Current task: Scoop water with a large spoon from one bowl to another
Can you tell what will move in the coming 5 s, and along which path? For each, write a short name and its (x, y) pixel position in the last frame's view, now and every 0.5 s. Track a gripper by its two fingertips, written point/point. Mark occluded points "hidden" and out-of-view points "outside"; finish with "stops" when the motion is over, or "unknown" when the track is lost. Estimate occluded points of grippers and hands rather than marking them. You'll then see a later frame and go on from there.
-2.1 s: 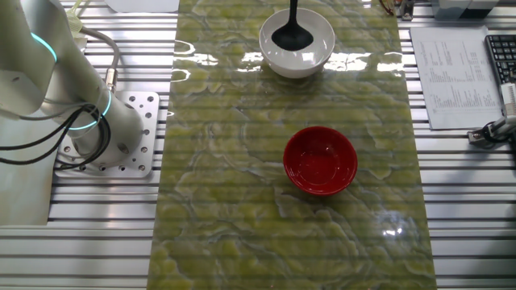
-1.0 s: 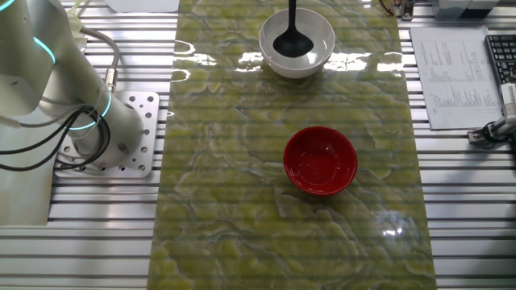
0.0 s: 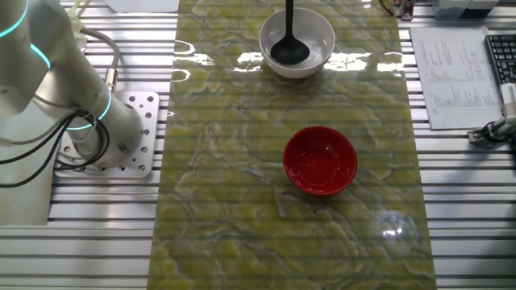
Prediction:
black ladle: (289, 23) (288, 23) (287, 22) (286, 22) (286, 18) (286, 15) (287, 11) (287, 8) stops

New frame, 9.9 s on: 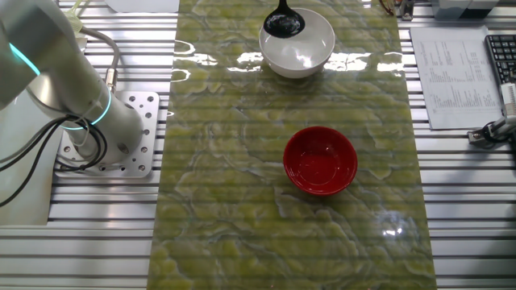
black ladle: (283, 3) (282, 3) (284, 3) (287, 3) (290, 5) (294, 6) stops

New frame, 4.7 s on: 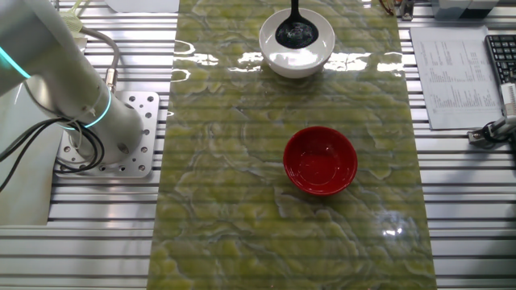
black ladle: (295, 9) (295, 9) (296, 10) (297, 11) (299, 15) (302, 19) (304, 23) (306, 27) (307, 32) (308, 36) (307, 37)

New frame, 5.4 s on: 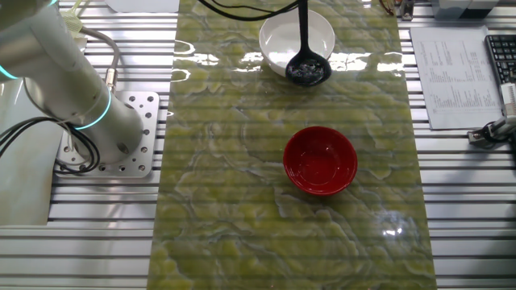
black ladle: (305, 38) (305, 38) (305, 39) (306, 42) (309, 50) (310, 54) (311, 61) (313, 68) (314, 74) (314, 79) (312, 78)
gripper: outside outside outside outside outside outside outside (297, 6)/(307, 4) (297, 13)/(307, 11) (298, 17)/(307, 15) (299, 17)/(309, 15)

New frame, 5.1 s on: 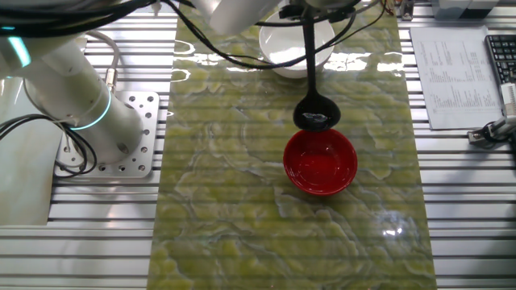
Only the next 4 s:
black ladle: (312, 78) (313, 81) (314, 85) (318, 94) (327, 103) (329, 107) (329, 110) (327, 114) (321, 120)
gripper: (298, 17)/(308, 16) (298, 16)/(308, 15) (299, 20)/(309, 18) (303, 32)/(312, 30) (307, 41)/(317, 39) (312, 48)/(321, 45) (312, 51)/(321, 48) (306, 56)/(316, 53) (302, 62)/(312, 60)

